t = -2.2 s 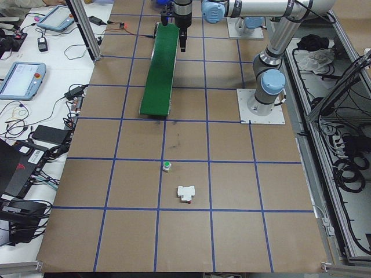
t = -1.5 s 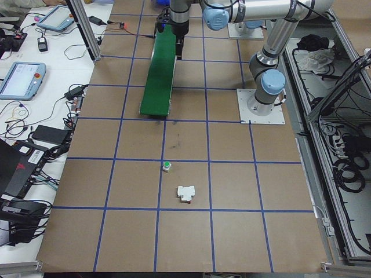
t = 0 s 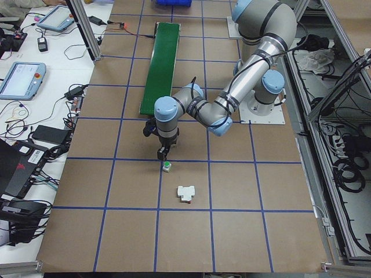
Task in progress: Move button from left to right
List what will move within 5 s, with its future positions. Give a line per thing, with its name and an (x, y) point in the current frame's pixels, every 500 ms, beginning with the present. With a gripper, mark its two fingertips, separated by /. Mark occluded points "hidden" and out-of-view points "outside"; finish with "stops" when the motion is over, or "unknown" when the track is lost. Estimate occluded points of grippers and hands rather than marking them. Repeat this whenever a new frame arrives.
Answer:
green push button: (166, 167) (166, 167) (166, 167) (166, 166) (165, 163) (164, 159) (158, 129) (153, 102) stops
robot's left gripper: (164, 157)/(173, 142) (164, 166)/(172, 151) (164, 172)/(172, 157) (165, 171)/(169, 165) (167, 168)/(167, 168) (165, 160)/(165, 160) (159, 122)/(159, 122) (154, 104)/(154, 104) (154, 98)/(154, 98) (152, 102)/(152, 102) (152, 103)/(152, 103)
robot's right gripper: outside outside outside outside (168, 0)/outside (168, 1)/outside (168, 2)/outside (167, 2)/outside (163, 3)/outside (159, 9)/(159, 2) (158, 12)/(158, 5)

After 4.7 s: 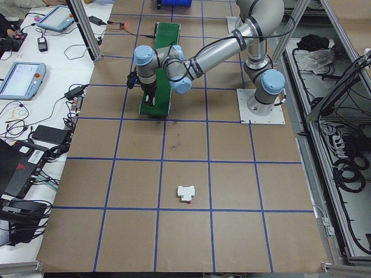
green push button: (151, 100) (151, 101) (152, 99) (153, 96) (154, 94) (156, 84) (158, 74) (159, 65) hidden hidden hidden
robot's left gripper: (152, 102)/(152, 102) (152, 103)/(152, 103) (153, 105)/(153, 104) (151, 110)/(154, 97) (152, 93)/(154, 81) (165, 76)/(167, 64) (169, 77)/(169, 63) stops
robot's right gripper: (159, 10)/(159, 3) (158, 12)/(158, 6) (158, 13)/(158, 7) (159, 14)/(159, 8) (159, 14)/(159, 8) (158, 16)/(158, 10) (156, 22)/(156, 18) (156, 25)/(157, 21) (156, 28)/(158, 25) (157, 30)/(160, 27) (159, 32)/(161, 29)

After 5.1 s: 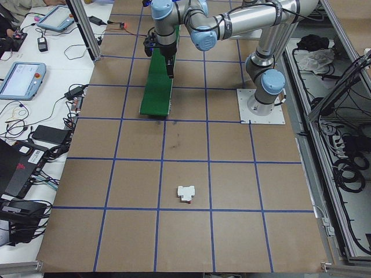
robot's left gripper: (173, 76)/(172, 63) (175, 75)/(174, 61) (175, 75)/(174, 61) (175, 77)/(174, 63) (175, 82)/(173, 68) (175, 82)/(173, 68) (175, 81)/(173, 68) (175, 80)/(173, 66) (170, 74)/(170, 61) (168, 69)/(167, 57) (168, 67)/(167, 55)
robot's right gripper: (159, 32)/(161, 29) (161, 34)/(163, 32) (166, 35)/(166, 35) (164, 31)/(164, 31) (157, 12)/(157, 12) outside outside outside outside outside outside

